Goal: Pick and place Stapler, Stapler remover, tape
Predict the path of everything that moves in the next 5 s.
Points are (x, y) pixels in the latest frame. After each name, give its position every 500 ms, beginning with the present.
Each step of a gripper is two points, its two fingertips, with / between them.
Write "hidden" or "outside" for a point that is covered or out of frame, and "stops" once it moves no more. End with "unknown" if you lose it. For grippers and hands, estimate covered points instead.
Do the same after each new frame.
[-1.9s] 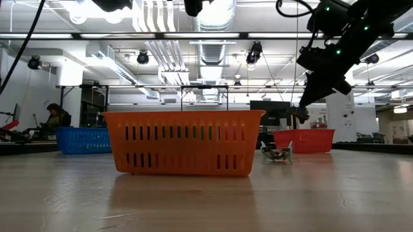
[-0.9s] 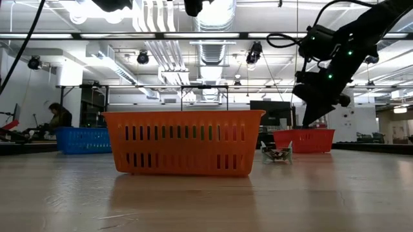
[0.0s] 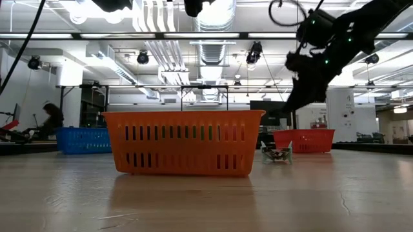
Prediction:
pale green staple remover: (277, 153) (277, 153) (277, 153) (277, 153) (277, 153) (280, 153) (285, 153) (287, 148) (284, 125) (288, 102) (294, 109)
robot's right gripper: (285, 112)/(287, 113) (302, 100)/(294, 102) (288, 126)/(277, 125) (295, 138)/(284, 137) (292, 145)/(285, 143) (295, 145)/(289, 144) (298, 149)/(296, 149) (288, 145)/(288, 145) (280, 124)/(280, 124) (281, 89)/(281, 89) (288, 102)/(288, 102)

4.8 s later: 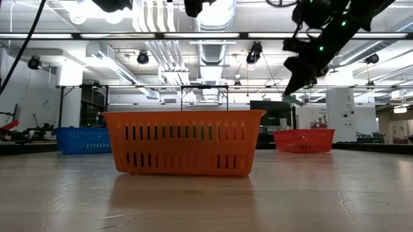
pale green staple remover: (292, 100) (296, 121) (297, 133) hidden hidden hidden hidden hidden hidden hidden hidden
robot's left gripper: outside outside outside outside (240, 9)/(240, 9) (228, 16)/(228, 16) (184, 49)/(184, 49) (153, 68)/(153, 68) (150, 86)/(150, 85) (142, 56)/(142, 55) (142, 47)/(142, 47)
robot's right gripper: (286, 93)/(286, 93) (289, 117)/(289, 117) (291, 127)/(291, 126) (276, 110)/(278, 111) (268, 59)/(268, 59) (304, 46)/(304, 46) (317, 61)/(317, 61) (319, 62)/(319, 62) (323, 54)/(323, 54) (328, 54)/(328, 54) (323, 67)/(323, 67)

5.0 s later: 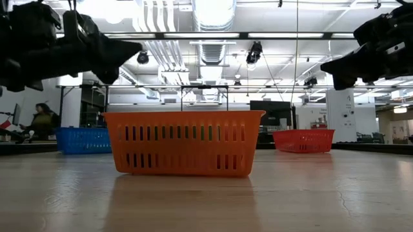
robot's left gripper: (142, 47)/(142, 47) (126, 24)/(126, 24) (117, 39)/(117, 39) (103, 71)/(103, 71) (102, 79)/(102, 79) stops
robot's right gripper: (323, 67)/(323, 67) (327, 67)/(327, 67) (327, 68)/(327, 68) (320, 80)/(320, 80) stops

